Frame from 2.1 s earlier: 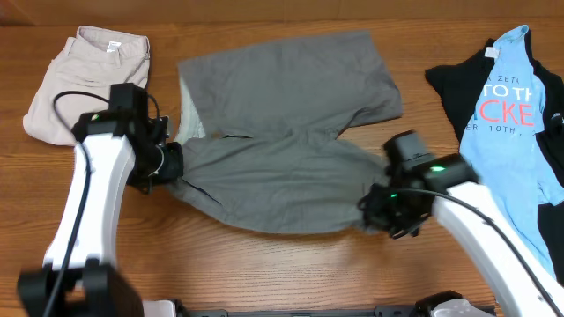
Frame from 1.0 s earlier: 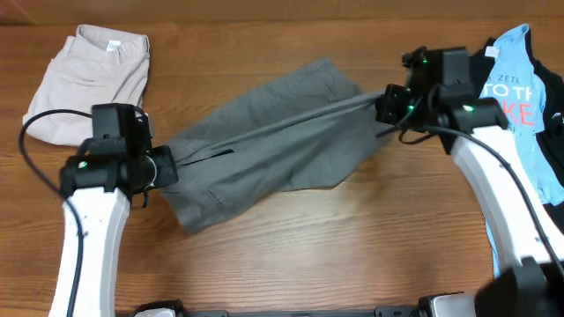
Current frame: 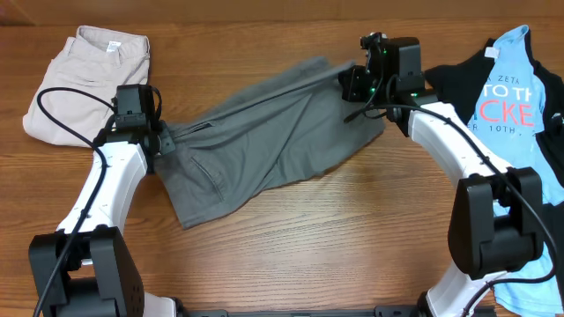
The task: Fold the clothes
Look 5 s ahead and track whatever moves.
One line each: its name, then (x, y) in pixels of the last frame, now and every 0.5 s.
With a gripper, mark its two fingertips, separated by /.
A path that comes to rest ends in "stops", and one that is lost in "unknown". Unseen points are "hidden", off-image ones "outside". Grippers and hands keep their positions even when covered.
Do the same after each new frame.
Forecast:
robot's left gripper: (148, 145)/(148, 145) (130, 167)/(170, 150) (157, 189)/(195, 172) (168, 193)/(195, 181) (179, 177)/(179, 176) (163, 139)/(163, 139) (162, 180)/(180, 173) (140, 177)/(167, 167) (148, 178)/(174, 170) (163, 159)/(172, 156) (183, 176)/(183, 176)
robot's right gripper: (342, 76)/(342, 76) (331, 97)/(365, 101) (349, 108)/(385, 111) (349, 92)/(378, 91) (351, 102)/(351, 102) (349, 103)/(349, 103) (342, 109)/(358, 109) (343, 111)/(359, 111) (344, 114)/(360, 114) (344, 115)/(360, 115) (343, 128)/(363, 129)

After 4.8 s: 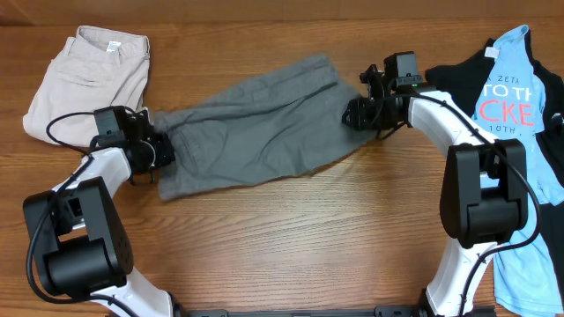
gray shorts: (262, 131) (254, 144) (212, 140) (224, 134) (244, 123) (253, 125) (261, 127) (264, 128) (264, 128) (270, 126) (279, 122)
robot's left gripper: (175, 156)/(175, 156) (164, 153)/(164, 153) (126, 115)/(126, 115) (153, 99)/(153, 99) (213, 76)/(213, 76) (271, 97)/(271, 97) (264, 107)/(302, 104) (206, 78)/(251, 75) (195, 82)/(240, 78) (197, 82)/(242, 79) (205, 76)/(251, 76)
robot's right gripper: (344, 121)/(362, 121) (338, 132)/(357, 134) (321, 118)/(329, 117) (302, 134)/(302, 134) (304, 141)/(304, 141) (304, 142)/(304, 142) (350, 66)/(360, 70) (314, 92)/(334, 94) (300, 103)/(301, 103) (329, 90)/(329, 90) (339, 78)/(376, 86)

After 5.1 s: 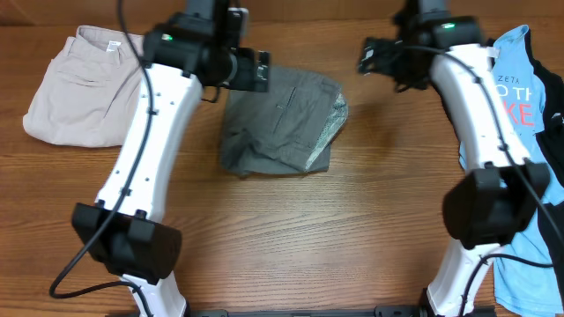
gray shorts: (281, 122) (281, 120) (280, 120) (281, 121) (264, 119) (231, 102) (184, 66) (112, 27) (79, 26) (81, 47) (83, 69)
robot's left gripper: (222, 73)/(267, 76) (304, 109)/(341, 122) (295, 125)/(330, 141) (305, 133)/(332, 151) (307, 145)/(307, 145) (250, 109)/(251, 109) (177, 54)/(178, 54) outside outside (46, 36)/(47, 36) (109, 91)/(130, 91)
robot's right gripper: (360, 67)/(399, 78) (442, 68)/(474, 95) (439, 68)/(472, 94) (439, 69)/(471, 95) (438, 70)/(471, 96) (438, 70)/(471, 95) (436, 69)/(469, 94) (429, 79)/(462, 103) (428, 85)/(461, 110) stops

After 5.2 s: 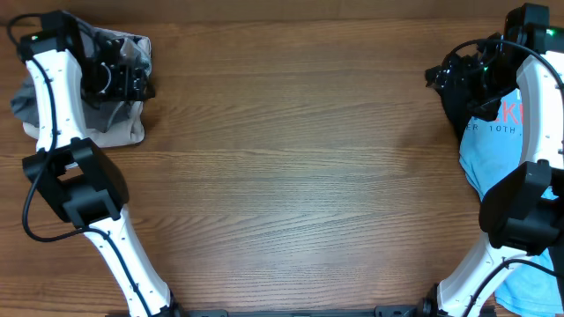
robot's left gripper: (129, 94)/(160, 92) (128, 41)/(161, 47) (46, 23)/(91, 19) (68, 96)/(105, 81) (69, 94)/(106, 79) (55, 35)/(109, 25) (79, 61)/(131, 51) stops
robot's right gripper: (427, 85)/(461, 109) (427, 86)/(461, 109) (425, 94)/(461, 114) (425, 95)/(461, 115) (428, 87)/(464, 105) (433, 65)/(478, 77) (391, 87)/(443, 87) (407, 82)/(465, 84) (422, 106)/(482, 98) (397, 164)/(446, 154) (390, 176)/(436, 165)

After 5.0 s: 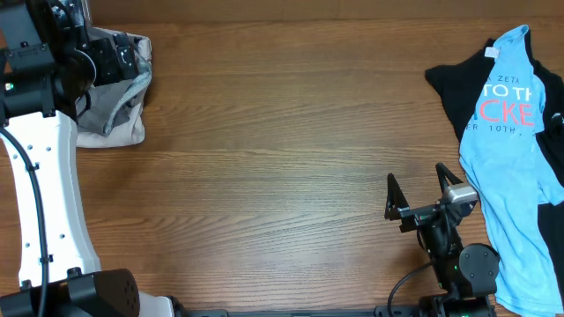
robot's left gripper: (80, 61)/(132, 51) (80, 61)/(132, 51) (80, 61)/(132, 51) (80, 61)/(132, 51) (85, 53)/(144, 48) (110, 44)/(175, 50) (141, 147)/(196, 153) (149, 175)/(199, 180) (155, 185)/(202, 188) stops

